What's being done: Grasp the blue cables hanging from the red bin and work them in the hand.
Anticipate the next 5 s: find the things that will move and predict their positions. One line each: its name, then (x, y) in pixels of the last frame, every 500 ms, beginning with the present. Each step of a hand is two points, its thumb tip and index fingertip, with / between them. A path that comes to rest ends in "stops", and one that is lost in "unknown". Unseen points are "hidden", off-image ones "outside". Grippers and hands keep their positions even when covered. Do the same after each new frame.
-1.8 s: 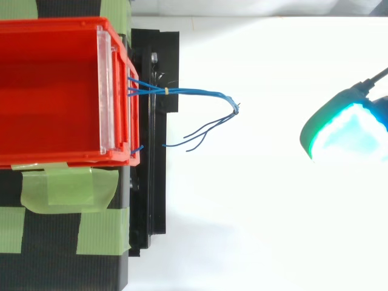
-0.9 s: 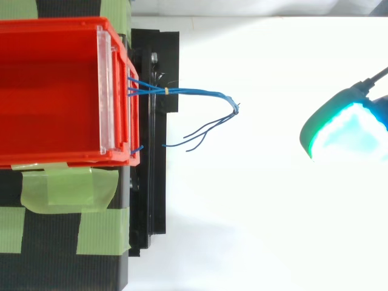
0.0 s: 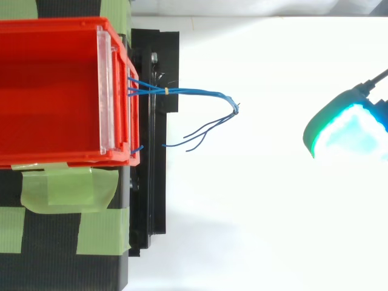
blue cable bundle: (195, 105) (195, 105) (195, 105) (195, 105) (197, 104) (196, 106) (195, 112) (201, 123) (222, 116) (235, 100) (237, 88)
robot hand: (387, 235)/(319, 160) (387, 200)/(313, 147) (387, 161)/(313, 115) (363, 155)/(248, 115) (328, 129)/(218, 73) (318, 115)/(216, 47) (266, 146)/(176, 79) (247, 172)/(164, 110) (259, 181)/(175, 127) (271, 167)/(193, 129) (277, 143)/(214, 124)

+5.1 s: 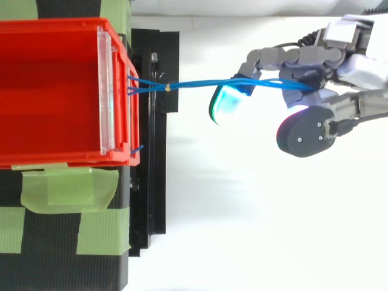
blue cable bundle: (238, 86) (238, 83) (236, 89) (229, 88) (225, 80) (229, 65) (229, 45) (229, 38) (228, 31) (227, 25) (228, 18)
robot hand: (278, 138)/(218, 124) (273, 138)/(231, 135) (257, 156)/(232, 152) (224, 148)/(208, 148) (220, 120)/(207, 133) (224, 85)/(213, 106) (223, 47)/(211, 77) (218, 34)/(207, 64) (212, 21)/(203, 50) (209, 9)/(201, 39) (210, 1)/(201, 23)

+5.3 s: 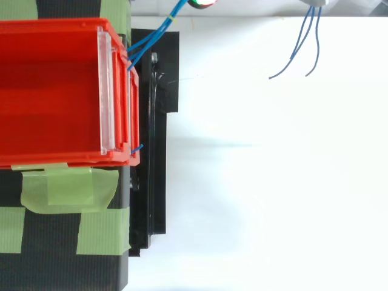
blue cable bundle: (229, 12) (230, 11) (234, 9) (233, 5) (230, 1) (227, 1) (241, 11) (244, 12) (246, 23) (245, 40) (245, 53)
robot hand: (212, 0)/(203, 8) (215, 0)/(206, 8) (220, 0)/(210, 10) (219, 0)/(210, 6) (217, 0)/(209, 0) (211, 0)/(203, 0) (225, 0)/(219, 7) (224, 0)/(220, 6) (217, 2)/(215, 19) (215, 19)/(213, 43) (214, 40)/(213, 60)

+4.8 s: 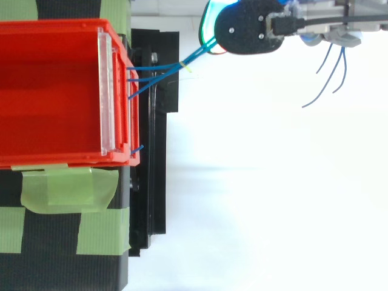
blue cable bundle: (246, 48) (243, 61) (241, 61) (243, 58) (246, 60) (249, 60) (249, 52) (250, 45) (250, 33) (250, 23) (249, 25)
robot hand: (215, 32)/(213, 53) (213, 52)/(213, 70) (210, 45)/(210, 70) (210, 42)/(205, 66) (212, 46)/(199, 65) (218, 54)/(195, 66) (218, 45)/(199, 58) (218, 35)/(202, 49) (222, 16)/(206, 24) (226, 0)/(208, 0) (227, 0)/(208, 1)

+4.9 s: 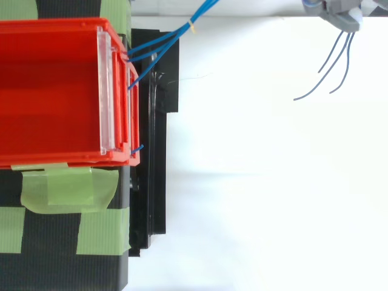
blue cable bundle: (249, 24) (249, 30) (249, 39) (250, 49) (254, 36) (253, 27) (251, 36) (252, 50) (252, 62) (252, 74) (261, 79)
robot hand: (227, 0)/(207, 0) (230, 0)/(209, 7) (230, 16)/(209, 29) (232, 32)/(209, 47) (234, 4)/(213, 24) (227, 0)/(207, 0) (224, 1)/(204, 10) (226, 29)/(203, 34) (229, 49)/(203, 51) (237, 59)/(203, 64) (248, 74)/(220, 74)

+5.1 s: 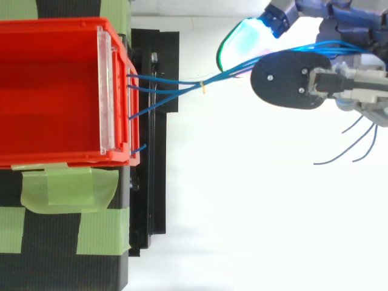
blue cable bundle: (264, 79) (263, 75) (258, 67) (256, 60) (255, 61) (254, 62) (254, 64) (255, 66) (255, 72) (261, 93) (263, 101)
robot hand: (251, 78)/(226, 75) (252, 78)/(229, 74) (242, 67)/(220, 58) (234, 55)/(213, 49) (229, 53)/(210, 49) (227, 54)/(205, 50) (229, 56)/(207, 53) (232, 58)/(210, 56) (231, 67)/(209, 62) (244, 96)/(218, 87) (247, 109)/(219, 96)

